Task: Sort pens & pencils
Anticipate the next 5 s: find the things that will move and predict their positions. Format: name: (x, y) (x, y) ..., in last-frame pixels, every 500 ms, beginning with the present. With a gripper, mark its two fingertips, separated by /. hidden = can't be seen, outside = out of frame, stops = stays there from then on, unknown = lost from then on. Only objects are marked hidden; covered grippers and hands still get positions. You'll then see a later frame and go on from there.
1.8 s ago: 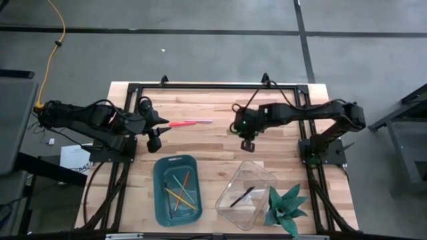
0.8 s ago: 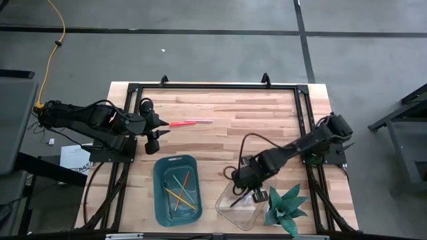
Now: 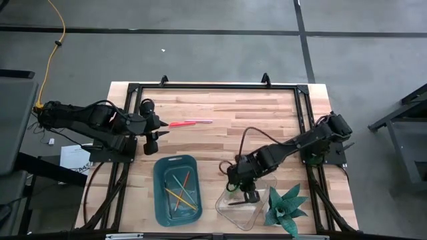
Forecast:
red pen: (182, 124) (182, 124) (182, 124) (182, 124) (182, 124) (182, 124) (183, 124) (183, 124) (188, 119) (195, 113) (202, 107)
robot's left gripper: (168, 125)/(169, 131) (172, 114)/(172, 119) (177, 113)/(177, 117) (176, 120)/(176, 124) (174, 121)/(174, 125) (176, 122)/(176, 126) (176, 124)/(176, 127) (178, 127)/(178, 129) (184, 120)/(184, 122) (196, 102)/(196, 105) (203, 108)/(203, 111)
robot's right gripper: (240, 188)/(238, 181) (222, 149)/(222, 142) (233, 119)/(235, 112) (236, 113)/(238, 106) (236, 113)/(238, 106) (236, 113)/(238, 106) (236, 113)/(238, 106) (234, 113)/(235, 107) (224, 117)/(225, 111) (213, 109)/(214, 102) (211, 105)/(211, 98)

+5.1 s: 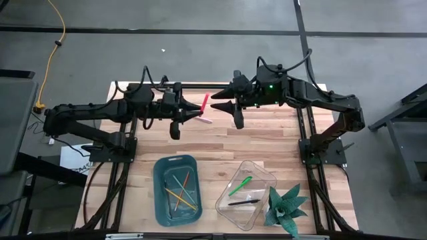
red pen: (204, 105) (207, 107) (208, 111) (208, 111) (209, 112) (220, 129) (232, 153) (237, 175) (246, 188) (243, 189) (240, 189)
robot's left gripper: (204, 109)/(204, 112) (207, 113)/(207, 115) (208, 115)/(208, 117) (208, 115)/(208, 117) (208, 117)/(207, 121) (201, 113)/(201, 122) (190, 108)/(191, 114) (187, 117)/(186, 123) stops
robot's right gripper: (211, 105)/(211, 98) (211, 108)/(210, 101) (211, 109)/(210, 102) (208, 111)/(208, 107) (208, 110)/(208, 109) (216, 123)/(216, 123) (226, 152)/(226, 152) (231, 180)/(231, 179) (244, 189)/(244, 189) (245, 195)/(244, 189) (228, 168)/(230, 161)

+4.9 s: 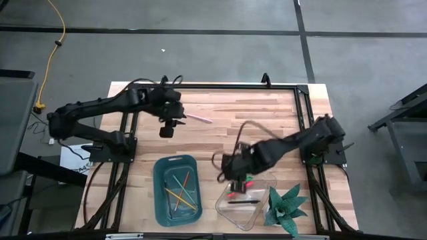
robot's left gripper: (185, 119)/(185, 124) (188, 115)/(186, 119) (198, 110)/(196, 114) (199, 111)/(198, 115) (199, 112)/(198, 116) (204, 117)/(202, 121) (202, 119)/(201, 123) (202, 115)/(201, 119) stops
robot's right gripper: (232, 175)/(233, 169) (224, 147)/(227, 140) (224, 138)/(226, 132) (225, 135)/(227, 129) (225, 134)/(227, 128) (225, 135)/(227, 129) (227, 136)/(229, 130) (231, 135)/(232, 129) stops

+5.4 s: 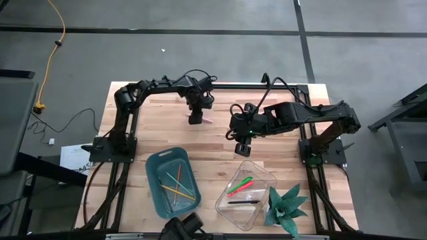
robot's left gripper: (200, 115)/(200, 119) (197, 118)/(197, 121) (196, 117)/(196, 121) (196, 118)/(196, 119) (196, 120)/(196, 121) (200, 121)/(200, 121) (198, 119)/(197, 121) (199, 124)/(197, 127) (201, 125)/(200, 127) stops

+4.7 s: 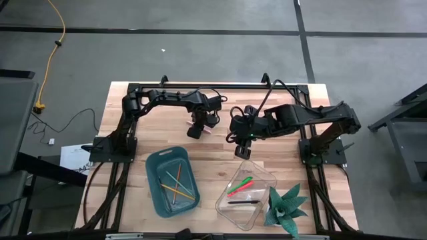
light pink pen: (199, 127) (199, 126) (199, 124) (201, 118) (209, 116) (218, 114) (219, 111) (219, 115) (220, 118) (220, 121) hidden
robot's left gripper: (201, 127)/(200, 129) (200, 128)/(200, 129) (200, 126)/(200, 127) (203, 118)/(203, 119) (214, 106)/(214, 107) (219, 111)/(219, 112) (221, 110)/(221, 111) (223, 119)/(222, 120) (222, 120)/(222, 121) (222, 120)/(221, 125) (217, 118)/(215, 129)
robot's right gripper: (231, 138)/(233, 131) (231, 138)/(233, 131) (231, 138)/(233, 131) (234, 126)/(236, 119) (235, 114)/(237, 108) (229, 114)/(231, 107) (227, 116)/(228, 108) (224, 119)/(224, 112) (219, 123)/(219, 116) (219, 119)/(219, 118) (225, 129)/(225, 129)

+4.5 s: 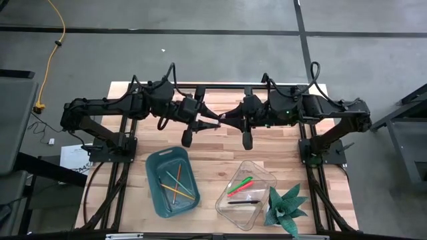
light pink pen: (220, 121) hidden hidden hidden hidden hidden hidden (243, 199) stops
robot's left gripper: (222, 120)/(221, 125) (217, 118)/(215, 129) (196, 123)/(193, 132) (171, 127)/(169, 137) (172, 125)/(170, 135) (184, 123)/(182, 132) (187, 104)/(186, 113) (169, 107)/(169, 116) (165, 116)/(167, 124) (165, 120)/(167, 128) (170, 132)/(170, 140)
robot's right gripper: (219, 119)/(219, 118) (225, 129)/(225, 129) (229, 161)/(229, 161) (241, 191)/(241, 190) (243, 192)/(243, 191) (248, 191)/(247, 190) (246, 195)/(244, 189) (242, 191)/(242, 183) (224, 167)/(226, 161) (261, 143)/(262, 135) (290, 143)/(292, 135)

